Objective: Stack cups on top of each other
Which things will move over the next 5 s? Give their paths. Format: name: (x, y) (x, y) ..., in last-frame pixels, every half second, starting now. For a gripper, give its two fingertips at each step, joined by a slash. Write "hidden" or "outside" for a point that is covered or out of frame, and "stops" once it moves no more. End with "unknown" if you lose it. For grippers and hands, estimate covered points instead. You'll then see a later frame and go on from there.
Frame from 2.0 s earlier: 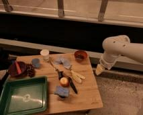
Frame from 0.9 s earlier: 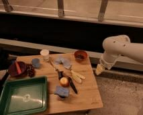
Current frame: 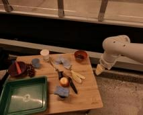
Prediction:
robot's right gripper: (97, 74)/(108, 68) (91, 72)/(100, 65) (75, 68)/(83, 59) (60, 66)/(67, 56) (54, 65)/(61, 54) (55, 65)/(62, 55) (45, 66)/(51, 56) (35, 67)/(41, 58) (34, 67)/(40, 58) (33, 67)/(39, 58) (33, 66)/(38, 57)

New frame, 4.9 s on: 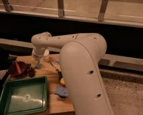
blue plastic cup: (36, 63) (36, 63) (36, 63) (36, 63) (36, 63) (36, 63) (36, 64) (36, 64) (36, 64) (36, 61) (35, 57)
robot's right gripper: (33, 66)/(38, 57) (32, 66)/(36, 57) (30, 67)/(33, 58) (29, 67)/(33, 58) (28, 68)/(31, 60) (30, 68)/(34, 61) (32, 70)/(36, 62) (33, 67)/(34, 65) (33, 66)/(33, 65) (32, 64)/(32, 63) (31, 61)/(32, 60)

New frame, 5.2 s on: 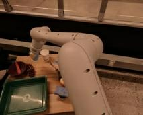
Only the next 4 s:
blue plastic cup: (35, 55) (38, 47) (39, 47) (41, 47) (46, 48) (45, 49) (45, 49) (45, 51) (46, 54)
robot's right gripper: (32, 57)/(33, 56) (36, 49)/(36, 48) (36, 47)/(36, 46) (39, 48)/(39, 47) (44, 48)/(44, 47) (43, 49)/(43, 49) (42, 50)/(43, 49) (40, 54)/(45, 47) (40, 54)/(46, 46)

